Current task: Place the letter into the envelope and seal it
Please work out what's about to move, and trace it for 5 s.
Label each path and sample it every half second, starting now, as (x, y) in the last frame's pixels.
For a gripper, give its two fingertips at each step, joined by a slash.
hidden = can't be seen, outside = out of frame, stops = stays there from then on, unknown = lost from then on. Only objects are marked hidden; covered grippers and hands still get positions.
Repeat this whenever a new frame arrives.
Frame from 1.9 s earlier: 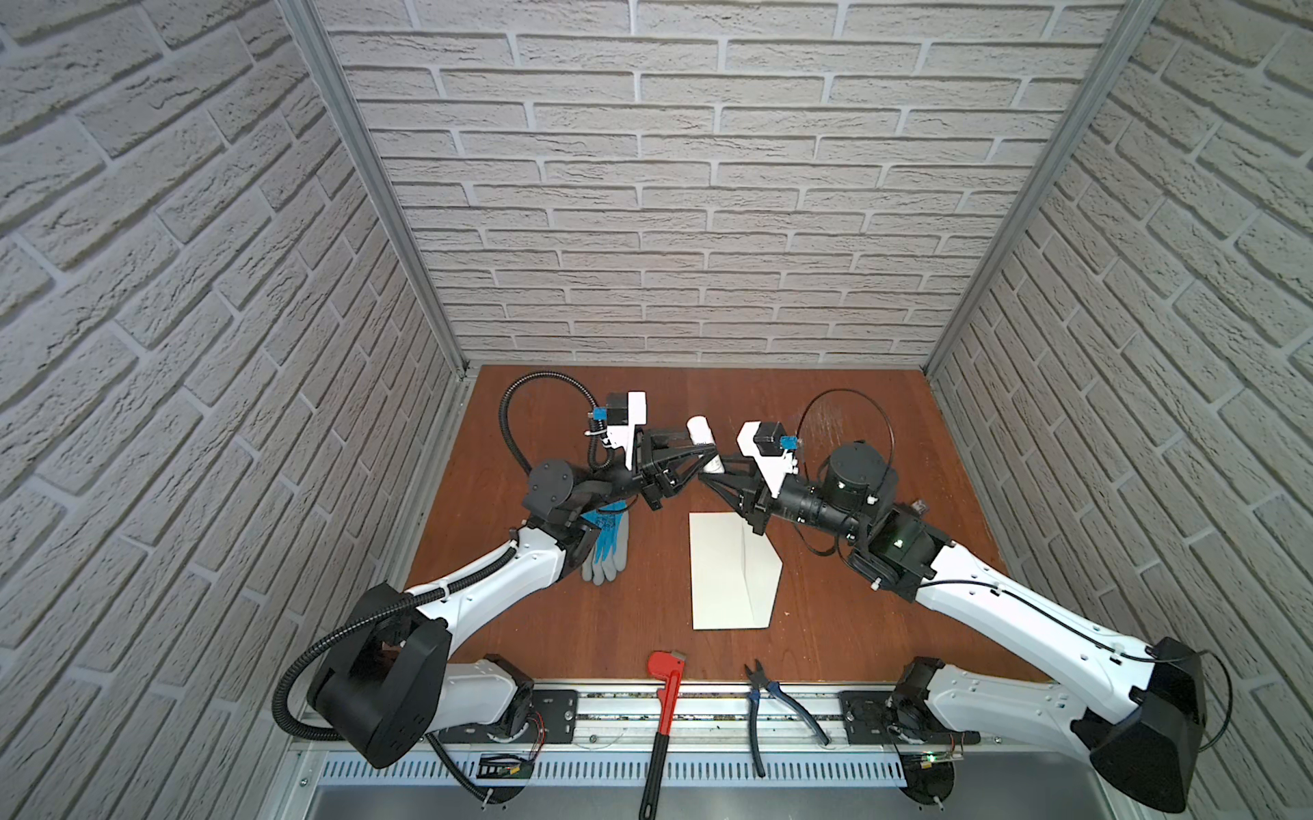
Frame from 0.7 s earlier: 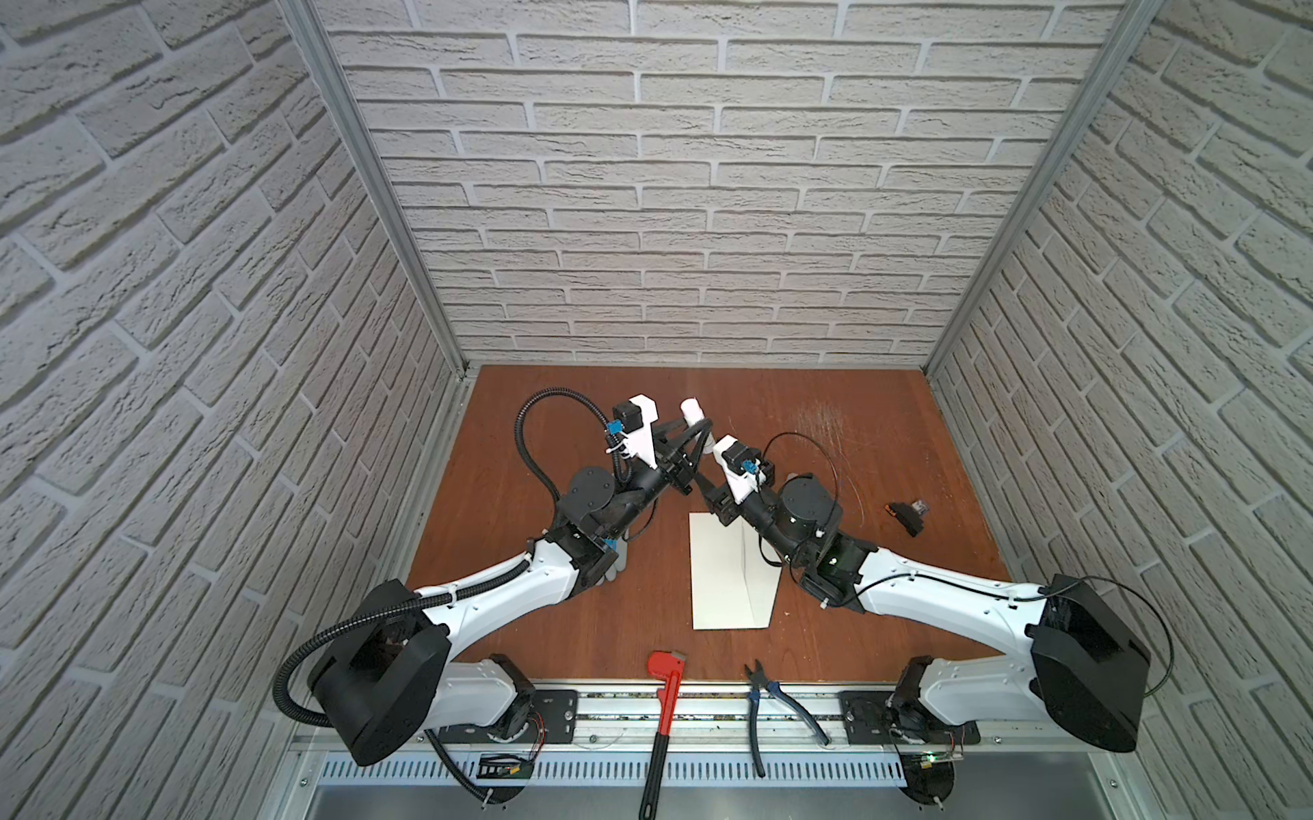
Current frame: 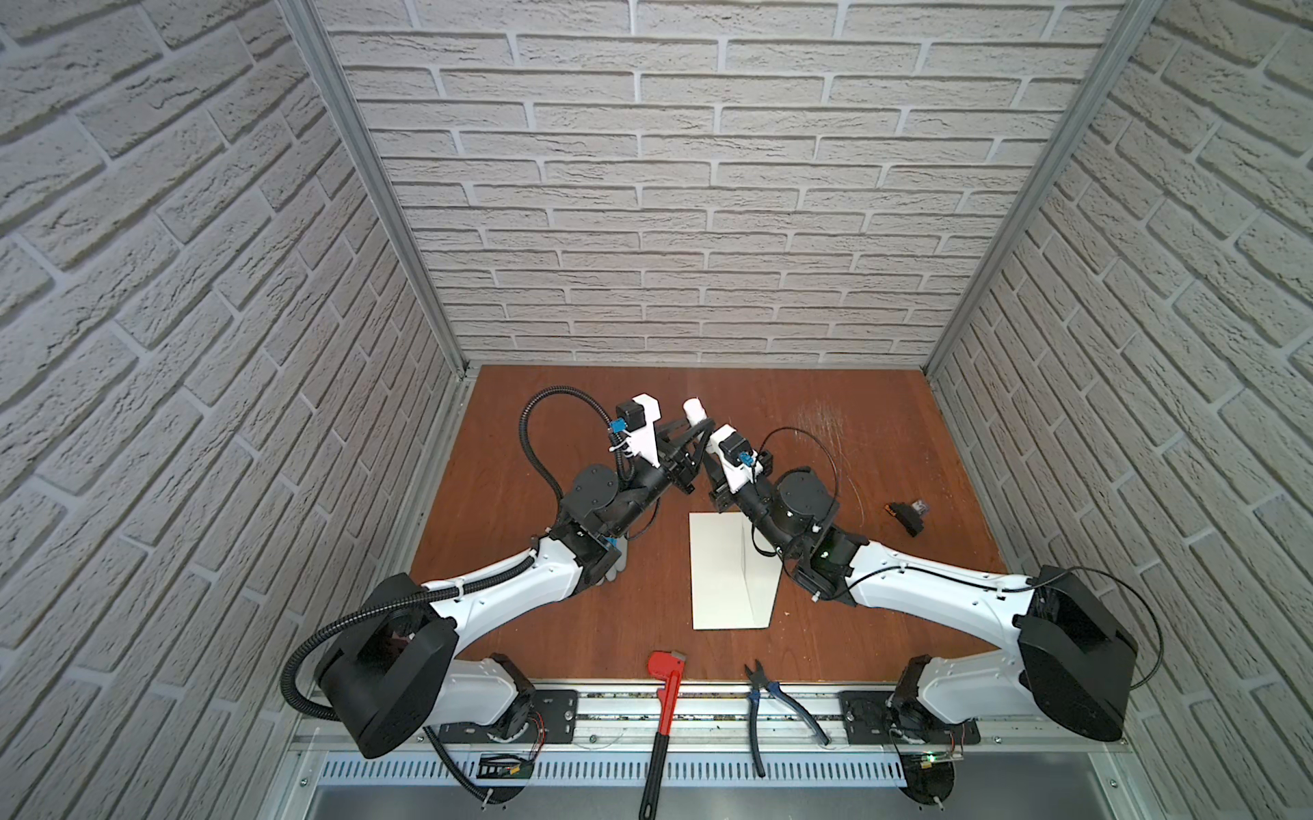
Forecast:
white glue stick: (702, 426) (702, 426) (704, 430) (716, 451) (719, 452) (704, 414) (710, 419) (716, 420) (720, 416) (728, 416) (772, 399)
left gripper: (706, 420)/(712, 426) (706, 420)/(712, 426) (708, 425)/(714, 431) (721, 447)/(726, 453) (724, 448)/(729, 455) (708, 405)/(714, 413) (712, 407)/(719, 416) (719, 409)/(725, 416) (722, 405)/(728, 411) (733, 411)/(737, 417) (691, 424)/(695, 430)
right gripper: (702, 453)/(714, 441) (702, 452)/(714, 441) (703, 457)/(716, 445) (711, 484)/(729, 464) (720, 502)/(745, 474) (727, 486)/(759, 453) (712, 460)/(747, 431) (708, 446)/(737, 425) (714, 431)/(732, 417) (726, 429)/(738, 419) (760, 404)/(778, 398)

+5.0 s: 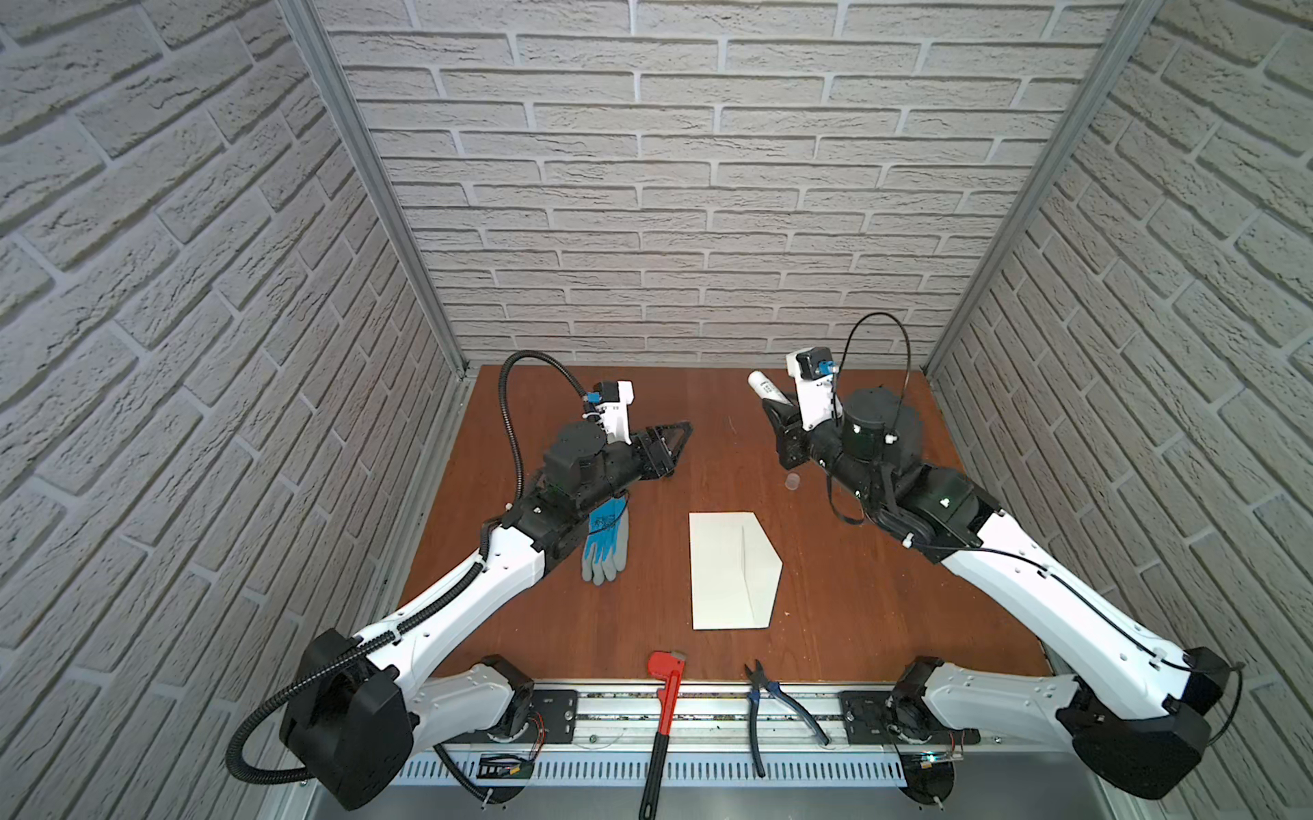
white glue stick: (775, 398) (765, 490) (756, 516) (742, 533) (734, 543) (728, 547) (726, 547) (726, 549) (730, 549) (734, 549) (743, 545)
left gripper: (687, 424)/(691, 430) (669, 476)/(667, 490) (700, 522)/(702, 531) (710, 545)/(714, 552) stops
right gripper: (763, 402)/(782, 396) (753, 498)/(767, 494) (745, 523)/(763, 520) (732, 539)/(750, 537) (724, 549)/(742, 547) (718, 553)/(737, 551) (716, 553)/(734, 551) (717, 553)/(736, 551) (721, 553)/(739, 551) (724, 553)/(743, 551) (733, 551)/(751, 549)

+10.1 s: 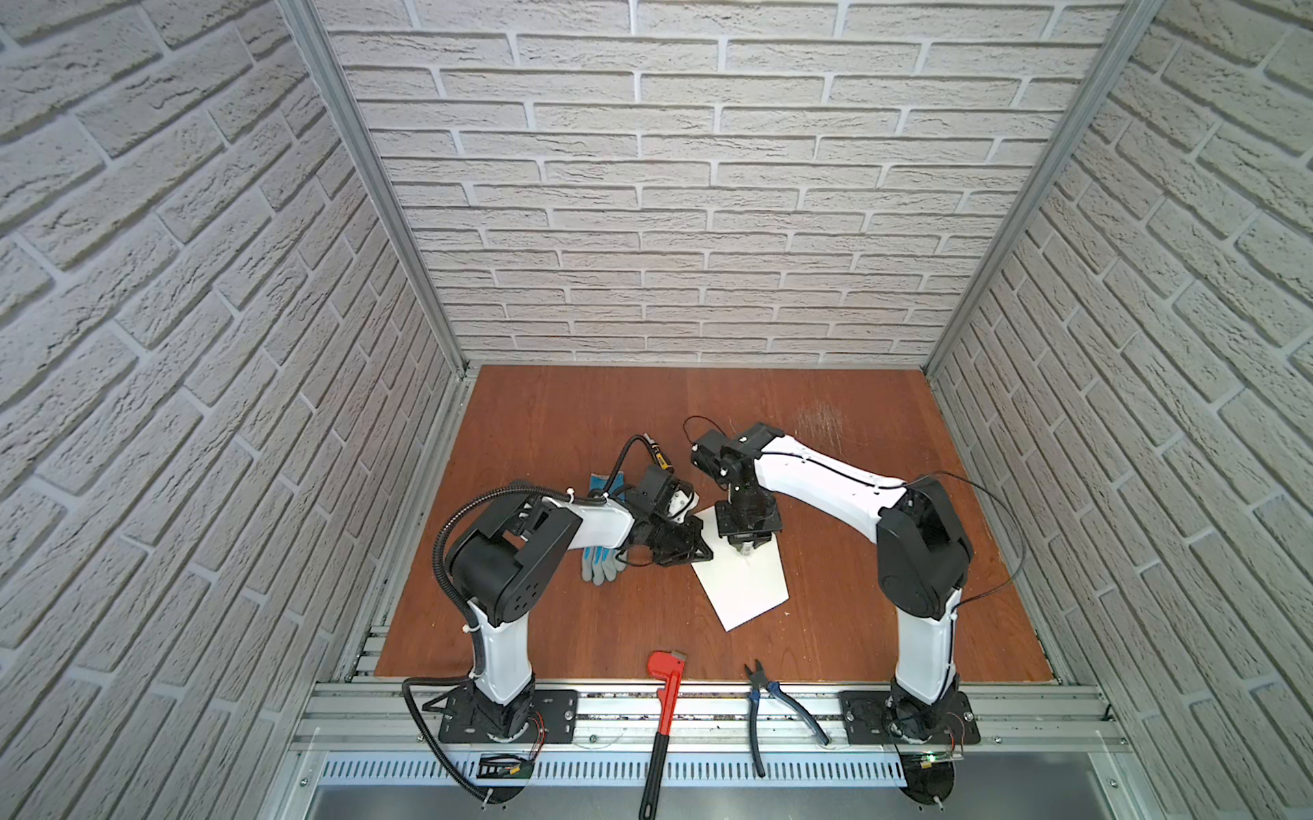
white glue stick: (745, 535) (776, 510) (773, 481) (765, 442) (764, 432) (766, 427) (751, 440) (703, 463) (684, 511) (686, 539) (688, 553)
left gripper: (710, 549)/(714, 558) (713, 536)/(716, 544) (723, 479)/(725, 487) (749, 438)/(752, 446) (769, 414)/(773, 422) (774, 406)/(778, 414) (762, 419)/(766, 427) (715, 444)/(718, 452) (697, 495)/(700, 503) (697, 523)/(701, 531) (699, 536)/(702, 545)
right gripper: (736, 543)/(755, 541) (763, 516)/(777, 507) (761, 488)/(775, 477) (755, 448)/(773, 441) (757, 441)/(773, 430) (758, 440)/(776, 426) (752, 455)/(776, 441) (759, 472)/(775, 468) (771, 495)/(782, 488) (762, 522)/(771, 513) (757, 538)/(765, 530)

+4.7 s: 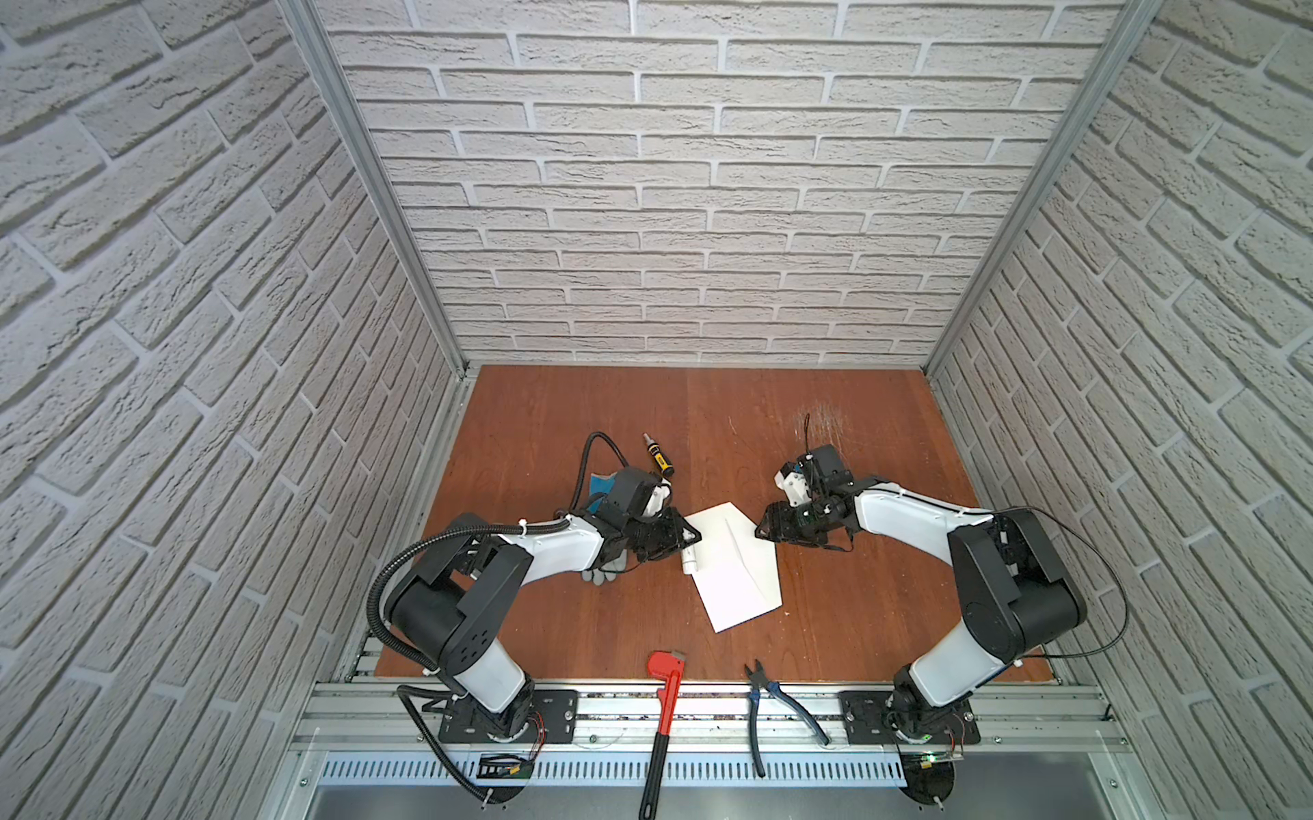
white glue stick: (687, 547) (689, 558) (696, 560) (702, 562) stops
left gripper: (697, 531)/(702, 539) (700, 541)/(702, 549) (707, 544)/(710, 553) (715, 548)/(717, 556) stops
right gripper: (755, 535)/(763, 527) (759, 541)/(767, 533) (761, 549)/(768, 541) (764, 557)/(769, 549) (762, 563)/(767, 555) (755, 565)/(760, 557) (747, 567)/(753, 560) (743, 570)/(750, 564) (746, 574)/(753, 569) stops

